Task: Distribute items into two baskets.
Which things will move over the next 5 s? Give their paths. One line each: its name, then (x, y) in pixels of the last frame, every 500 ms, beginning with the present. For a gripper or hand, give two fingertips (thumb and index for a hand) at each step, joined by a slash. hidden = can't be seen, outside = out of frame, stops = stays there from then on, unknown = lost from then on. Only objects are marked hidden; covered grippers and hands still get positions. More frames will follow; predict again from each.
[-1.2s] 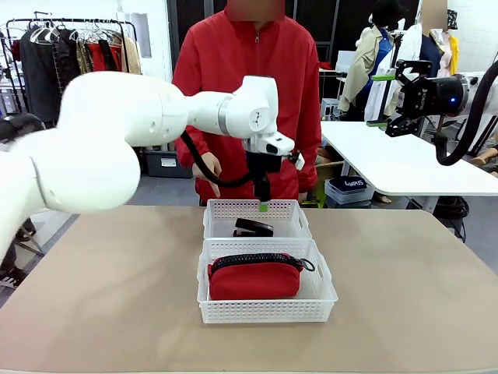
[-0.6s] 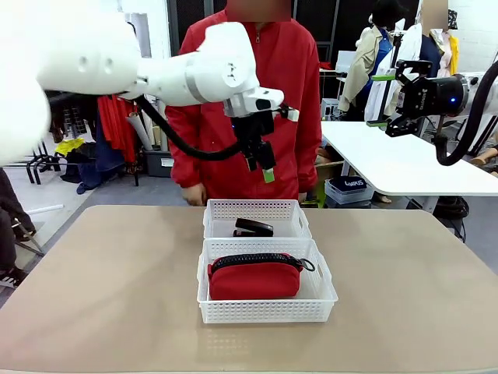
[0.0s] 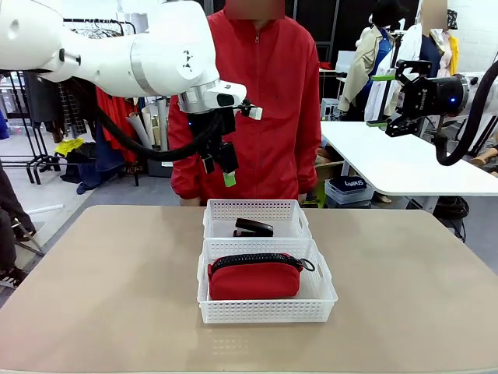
hand on the left: (200, 220)/(194, 229) (200, 220)/(194, 229) (200, 220)/(194, 230) (201, 221)/(195, 230) (202, 220)/(196, 230) (202, 220)/(196, 229) (202, 220)/(196, 229) (200, 219)/(194, 228) (200, 218)/(194, 227) (222, 135)/(220, 143) (252, 12)/(259, 17)
robot's left gripper: (231, 185)/(214, 172) (239, 185)/(222, 172) (233, 160)/(210, 160) (210, 88)/(187, 113) (172, 61)/(158, 98) (157, 85)/(149, 122) (157, 87)/(149, 123) (164, 82)/(164, 123) (157, 72)/(160, 114) stops

